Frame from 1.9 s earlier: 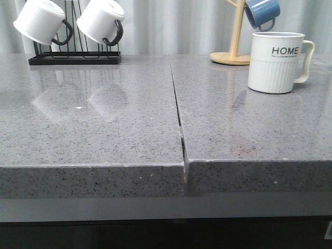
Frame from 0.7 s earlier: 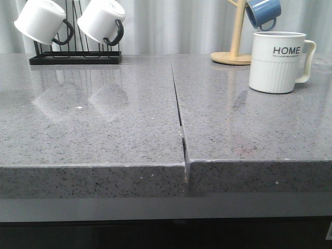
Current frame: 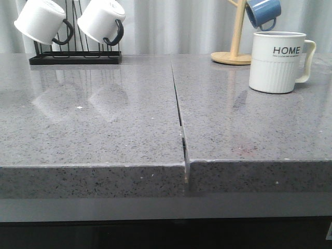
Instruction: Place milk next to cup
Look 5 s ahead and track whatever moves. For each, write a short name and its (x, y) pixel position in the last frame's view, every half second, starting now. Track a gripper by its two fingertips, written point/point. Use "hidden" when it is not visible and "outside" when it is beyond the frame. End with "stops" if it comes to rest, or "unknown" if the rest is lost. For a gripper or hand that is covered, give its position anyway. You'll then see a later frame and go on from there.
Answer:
white HOME mug: (279, 62) (279, 62) (281, 60) (260, 48) (190, 65) (177, 72) stops
robot's right gripper: outside (325, 55)/outside (306, 66)/(318, 66) (284, 58)/(286, 58) (205, 72)/(207, 72) (198, 82)/(213, 81) (255, 47)/(258, 47) outside outside outside outside

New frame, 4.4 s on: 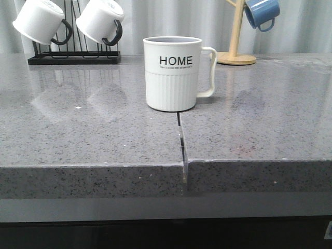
blue and white milk carton: hidden hidden hidden hidden hidden (4, 28) (67, 39) (106, 48) (113, 51) stops
robot's left gripper: outside outside outside outside outside outside (70, 16)/(97, 10) (119, 35)/(145, 31) (108, 30)/(148, 22) (54, 22)/(76, 19) outside

